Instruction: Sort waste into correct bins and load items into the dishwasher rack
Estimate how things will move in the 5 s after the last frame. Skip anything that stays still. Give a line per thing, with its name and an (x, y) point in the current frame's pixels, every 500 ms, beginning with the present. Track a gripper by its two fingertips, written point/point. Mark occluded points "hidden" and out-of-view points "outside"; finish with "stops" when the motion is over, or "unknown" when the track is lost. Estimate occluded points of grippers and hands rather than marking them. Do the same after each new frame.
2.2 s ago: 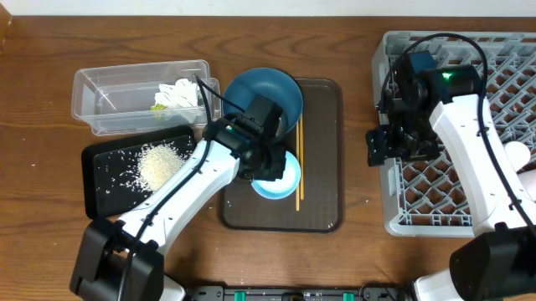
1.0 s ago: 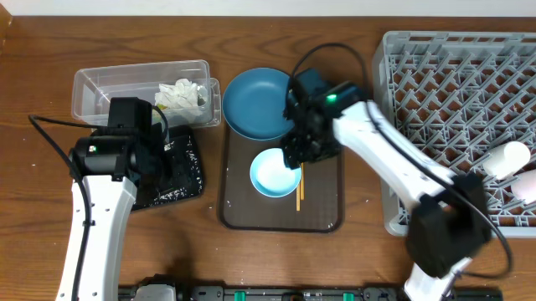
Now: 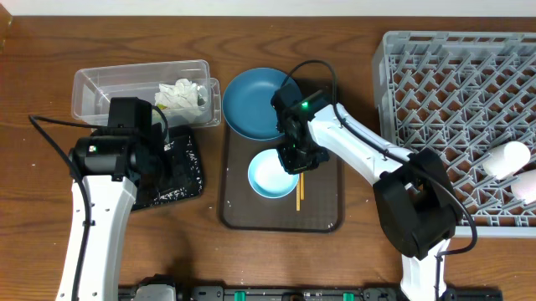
small light blue bowl: (273, 173) (273, 176) (351, 105) (398, 63) hidden hidden hidden hidden (518, 105) stops
dark blue plate: (262, 104) (262, 104) (262, 104) (262, 104) (262, 104) (262, 104) (262, 104) (262, 104) (262, 104) (263, 110) (280, 95)
robot's right gripper: (294, 172)/(298, 171) (296, 171)/(296, 171) (353, 112)/(353, 112) (507, 50)/(507, 50) outside outside (513, 102)/(532, 102) (450, 54)/(478, 55) (311, 87)/(334, 82) (298, 106)/(302, 106) (310, 102)/(310, 102)

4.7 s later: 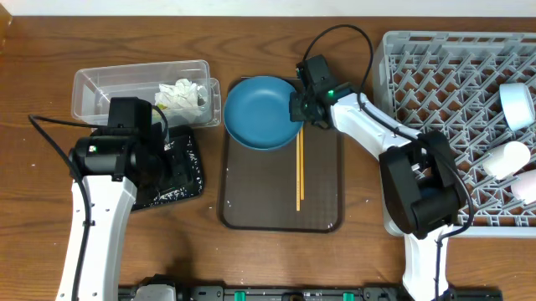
dark blue plate: (263, 113) (291, 84) (457, 28) (516, 53) (507, 58) (486, 62) (477, 64) stops
robot's right gripper: (301, 108)/(301, 108) (344, 65)/(344, 65) (532, 23)/(532, 23) outside (517, 62)/(520, 62) (477, 84)/(500, 81) (446, 70)/(495, 69) (320, 109)/(350, 101) (292, 152)/(314, 149) (301, 159)/(320, 157) (301, 158)/(322, 156)

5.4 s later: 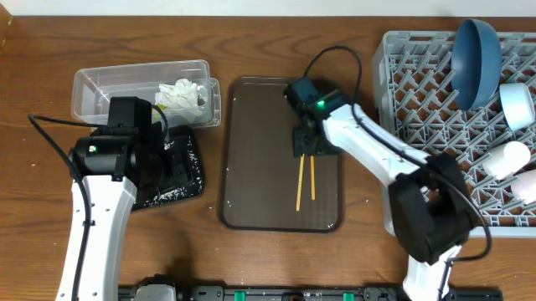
wooden chopstick: (312, 155) (312, 155) (321, 155) (329, 146) (364, 130) (402, 130) (401, 142) (402, 149) stops
wooden chopstick: (301, 165) (301, 165) (301, 165) (301, 165) (301, 165) (301, 165) (301, 165) (301, 165) (303, 165) (309, 166) (340, 138)
robot's right gripper: (302, 148)/(324, 147) (308, 161)/(328, 160) (320, 165)/(322, 165) (323, 172)/(323, 172) (372, 135)/(372, 135) (402, 146)/(402, 146) (395, 134)/(411, 135) (327, 129)/(348, 125) (291, 170)/(310, 168) (305, 172)/(305, 172) (353, 128)/(353, 128)

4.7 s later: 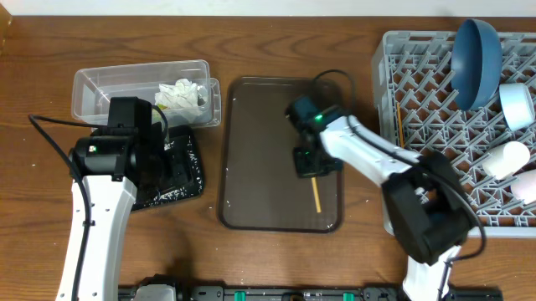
wooden chopstick: (312, 166) (366, 133) (403, 129) (401, 142) (402, 149) stops
robot's left gripper: (166, 185)/(193, 175) (166, 185)/(193, 175) (166, 185)/(193, 175) (164, 185)/(195, 173) (171, 180)/(208, 171) (156, 194)/(195, 187) (137, 209)/(184, 205) stops
robot's right gripper: (315, 171)/(315, 171) (385, 125)/(385, 125) (402, 145)/(402, 145) (395, 142)/(416, 143) (397, 132)/(429, 136) (396, 157)/(433, 160) (397, 181)/(444, 182) (393, 203)/(438, 206) (392, 205)/(437, 207) (390, 187)/(437, 183) (385, 174)/(430, 168)

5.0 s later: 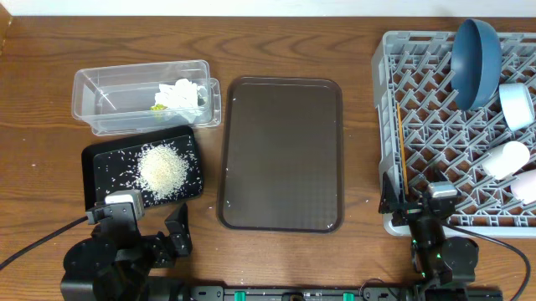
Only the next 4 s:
robot's left gripper: (136, 210)/(184, 206) (136, 210)/(184, 206) (136, 210)/(184, 206) (137, 214)/(184, 209) (149, 202)/(192, 198) (154, 169)/(195, 169) stops

